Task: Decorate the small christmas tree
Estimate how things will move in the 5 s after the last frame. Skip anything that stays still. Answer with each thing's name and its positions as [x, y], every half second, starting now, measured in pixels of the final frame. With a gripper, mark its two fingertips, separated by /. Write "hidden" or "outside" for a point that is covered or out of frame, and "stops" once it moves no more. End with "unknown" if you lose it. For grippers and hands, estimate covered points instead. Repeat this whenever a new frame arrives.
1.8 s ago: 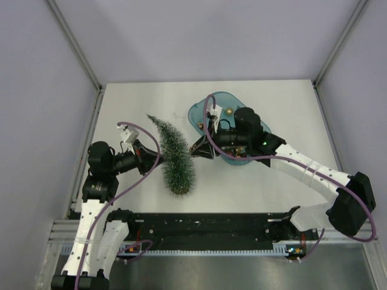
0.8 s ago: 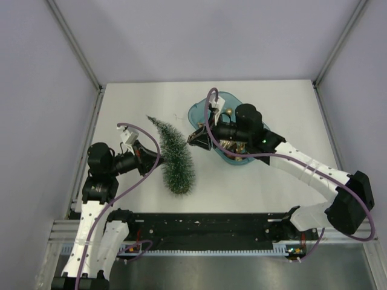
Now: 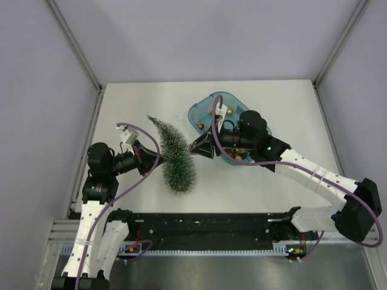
brown pine cone: [193, 146] [193, 138] [192, 140] [193, 147] [193, 148] [193, 147] [192, 148] [194, 154] [195, 155] [203, 165] [200, 158]
robot's right gripper: [191, 149]/[193, 143] [191, 139]/[194, 134] [189, 141]/[193, 136] [190, 148]/[194, 143] [194, 149]/[197, 144] [190, 149]/[193, 144] [187, 148]/[190, 143] [191, 155]/[195, 150] [193, 156]/[197, 152] [192, 157]/[197, 151] [193, 157]/[199, 149]

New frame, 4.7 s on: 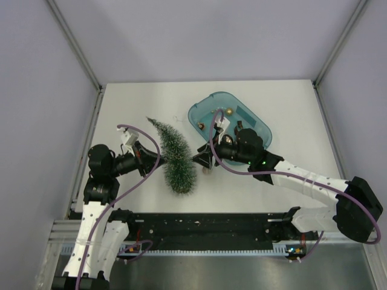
brown pine cone: [207, 170] [194, 148] [188, 140] stops
small gold bauble: [229, 111] [229, 111] hidden hidden hidden hidden [227, 117] [220, 136] [209, 148] [203, 152] [200, 149]
robot's right gripper: [191, 158]/[197, 150] [201, 148]/[208, 142] [209, 113]/[219, 112] [226, 114]/[236, 114] [226, 114]/[235, 114] [228, 116]/[234, 116] [224, 116]/[230, 115] [214, 151]/[217, 147] [208, 157]/[211, 153] [201, 157]/[204, 153] [199, 153]/[202, 148]

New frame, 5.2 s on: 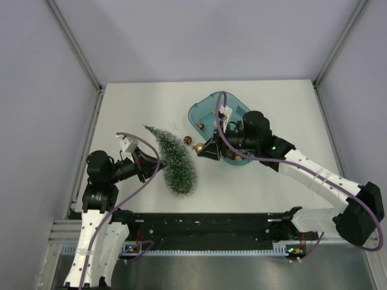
small gold bauble: [200, 147] [198, 150] [198, 156] [198, 160] [197, 158] [197, 154] [197, 151] [196, 156] [196, 161] [197, 160] [197, 157]
robot's right gripper: [198, 153]/[201, 148] [196, 154]/[199, 149] [195, 159]/[198, 154] [197, 165]/[200, 160] [196, 164]/[199, 159] [196, 161]/[199, 155] [195, 156]/[199, 151] [195, 159]/[199, 154] [194, 166]/[198, 161] [196, 166]/[199, 160] [196, 160]/[199, 154]

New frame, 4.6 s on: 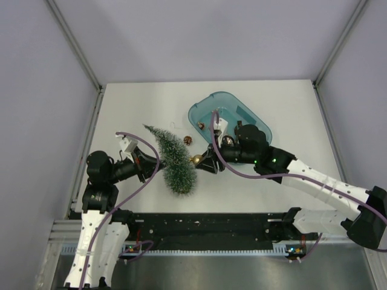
small gold bauble: [197, 159] [197, 156] [197, 152] [196, 151] [195, 153] [195, 156] [195, 157] hidden [223, 173] [222, 189] [220, 207]
robot's right gripper: [195, 165]/[199, 159] [196, 159]/[200, 153] [196, 158]/[200, 152] [194, 155]/[198, 149] [193, 157]/[197, 151] [192, 160]/[196, 155] [191, 162]/[196, 155] [192, 163]/[198, 155] [198, 164]/[206, 155] [223, 128]/[235, 125] [243, 139]/[253, 138]

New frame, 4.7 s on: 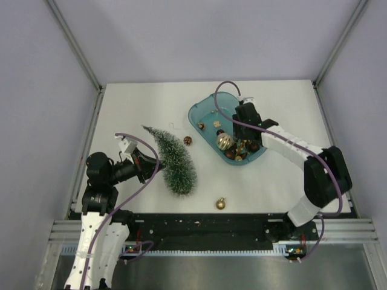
small gold bauble: [221, 204] [220, 210] [219, 216] stops
brown ribbon and gold bead garland: [241, 143] [241, 143] [239, 142] [237, 135] [231, 135] [224, 142] [210, 181] [212, 187] [212, 187] [212, 186] [212, 183]
robot's right gripper: [237, 134]/[248, 133] [244, 140]/[252, 140] [244, 140]/[246, 140] [242, 121]/[243, 121] [235, 120]/[237, 120] [233, 101]/[235, 100] [189, 115]/[191, 112] [208, 140]/[217, 136] [205, 185]/[214, 177] [194, 183]/[203, 176] [212, 176]/[212, 176]

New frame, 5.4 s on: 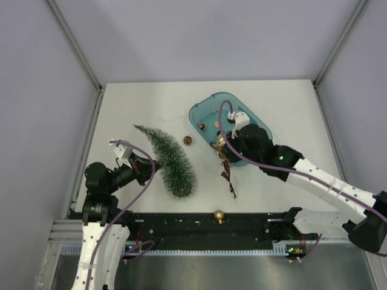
brown ribbon and gold bead garland: [224, 164] [212, 144] [201, 141] [190, 144] [181, 147] [172, 153] [180, 152] stops
robot's right gripper: [222, 150]/[222, 149] [210, 112]/[210, 112] [184, 125]/[184, 125] [176, 135]/[176, 135] [165, 137]/[165, 136] [158, 130]/[159, 129] [164, 137]/[172, 129] [166, 140]/[181, 124] [194, 144]/[209, 128] [192, 183]/[202, 171] [187, 173]/[189, 171]

